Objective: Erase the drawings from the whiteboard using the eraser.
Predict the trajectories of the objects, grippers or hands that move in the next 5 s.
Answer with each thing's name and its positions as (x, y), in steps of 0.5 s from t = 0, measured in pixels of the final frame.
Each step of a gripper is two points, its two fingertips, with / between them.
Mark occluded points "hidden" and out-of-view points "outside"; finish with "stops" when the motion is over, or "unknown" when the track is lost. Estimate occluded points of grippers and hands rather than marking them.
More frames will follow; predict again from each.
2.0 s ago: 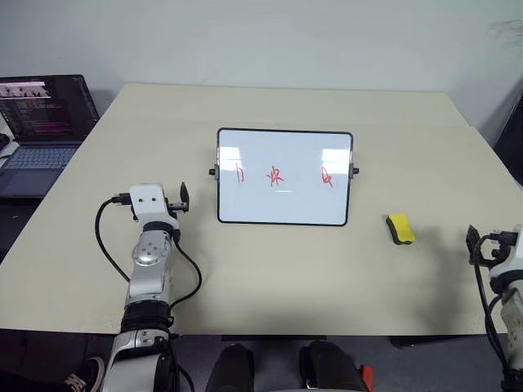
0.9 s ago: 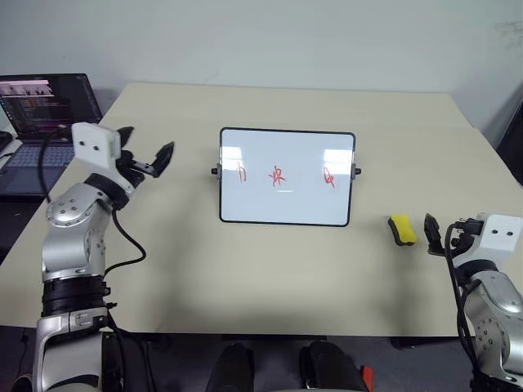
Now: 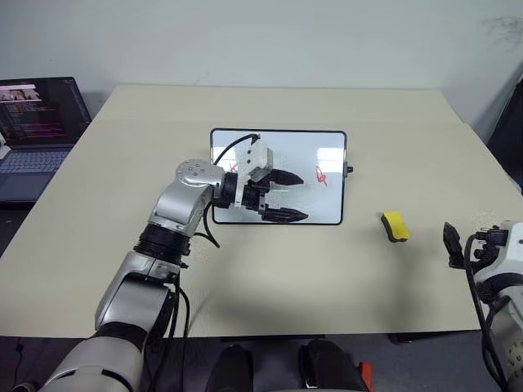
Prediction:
yellow and black eraser: (397, 228) (397, 228) (397, 228) (397, 228) (397, 228) (397, 228) (397, 228) (398, 227) (398, 226) (379, 228) (311, 203)
left gripper: (304, 182)/(309, 216) (311, 189)/(318, 219) (314, 197)/(318, 230) (313, 199)/(317, 232) (313, 200)/(317, 234) (313, 202)/(317, 236) (312, 202)/(317, 236) (304, 204)/(311, 238) (297, 206)/(304, 239) (266, 194)/(280, 225) (209, 212)/(234, 236)
right gripper: (445, 221)/(493, 226) (427, 225)/(469, 220) (394, 212)/(428, 208) (381, 217)/(415, 207) (371, 221)/(404, 207) (378, 215)/(409, 204) (378, 214)/(409, 205) (382, 215)/(405, 208) (385, 215)/(402, 211) (362, 216)/(383, 211) (293, 197)/(310, 185)

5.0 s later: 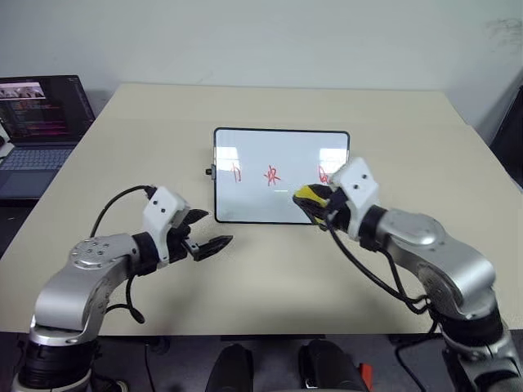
yellow and black eraser: (311, 203) (258, 180) hidden hidden hidden hidden hidden hidden hidden hidden hidden
left gripper: (209, 212)/(234, 236) (186, 194)/(213, 213) (185, 185)/(211, 205) (191, 192)/(217, 212) (194, 191)/(219, 212) (196, 191)/(221, 212) (199, 190)/(224, 212) (200, 190)/(225, 212) (202, 191)/(226, 212) stops
right gripper: (293, 197)/(310, 185) (244, 183)/(259, 165) (230, 175)/(240, 158) (225, 180)/(233, 164) (229, 182)/(237, 166) (231, 181)/(239, 165) (233, 180)/(241, 163) (236, 180)/(245, 163) (239, 177)/(248, 160) (236, 177)/(247, 161) (233, 187)/(244, 170)

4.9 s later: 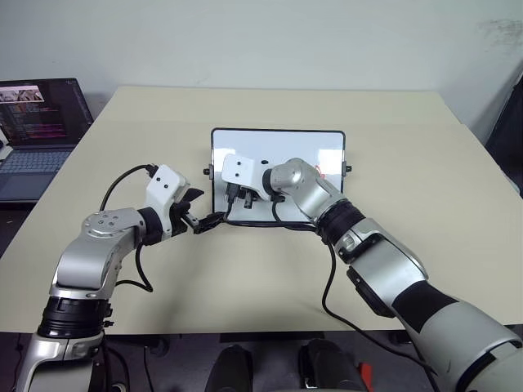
yellow and black eraser: hidden hidden (253, 165) (305, 189) (315, 203) (301, 196) (273, 176) (269, 181) (275, 173) (279, 167) hidden
left gripper: (205, 192)/(229, 213) (206, 192)/(230, 213) (209, 191)/(233, 211) (219, 186)/(241, 207) (217, 188)/(239, 208) (217, 180)/(240, 201) (219, 182)/(241, 202) (221, 188)/(242, 209) (223, 191)/(244, 212) stops
right gripper: (234, 188)/(244, 171) (232, 182)/(244, 165) (236, 168)/(251, 152) (286, 185)/(304, 171) (298, 196)/(315, 184) (285, 190)/(302, 178) (261, 176)/(277, 162) (259, 183)/(272, 167) (264, 175)/(278, 159) (270, 169)/(283, 154) (273, 175)/(285, 159)

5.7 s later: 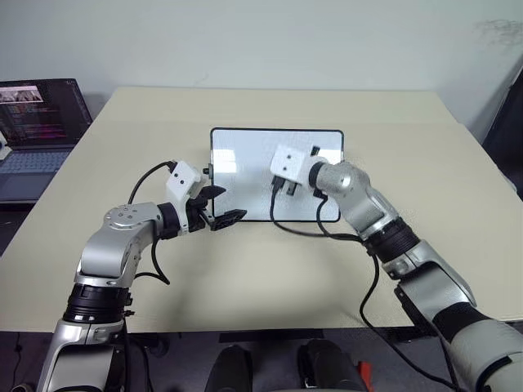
yellow and black eraser: hidden hidden hidden (296, 190) (341, 205) (340, 202) (324, 188) (322, 178) (330, 160) (333, 163) (332, 183)
left gripper: (226, 189)/(248, 211) (226, 189)/(248, 211) (226, 189)/(248, 211) (231, 187)/(253, 209) (243, 183)/(264, 205) (254, 179)/(275, 203) (259, 180)/(279, 203) (259, 181)/(279, 204) stops
right gripper: (278, 183)/(288, 166) (263, 203)/(272, 186) (260, 188)/(271, 171) (283, 186)/(299, 173) (323, 195)/(342, 186) (324, 193)/(342, 184) (309, 184)/(327, 172) (309, 175)/(325, 162) (317, 157)/(333, 145) (322, 162)/(337, 149) (321, 181)/(335, 168)

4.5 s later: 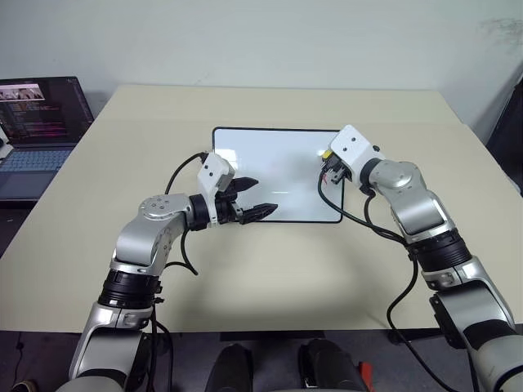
yellow and black eraser: (333, 163) (332, 183) (330, 202) (332, 172) (333, 184) (338, 186) (358, 199) (392, 221) (397, 218) stops
left gripper: (259, 181)/(279, 205) (258, 184)/(277, 208) (258, 187)/(276, 211) (257, 189)/(275, 212) (259, 189)/(277, 213) (260, 188)/(279, 213) (273, 184)/(290, 211) (297, 183)/(312, 214) (316, 190)/(326, 225) (310, 189)/(323, 223) (239, 198)/(266, 217)
right gripper: (322, 162)/(337, 149) (321, 181)/(335, 168) (319, 201)/(332, 187) (321, 169)/(336, 157) (323, 181)/(337, 168) (326, 183)/(341, 171) (343, 192)/(362, 183) (377, 209)/(397, 204) (385, 206)/(403, 203) (382, 194)/(414, 188) (378, 205)/(420, 202)

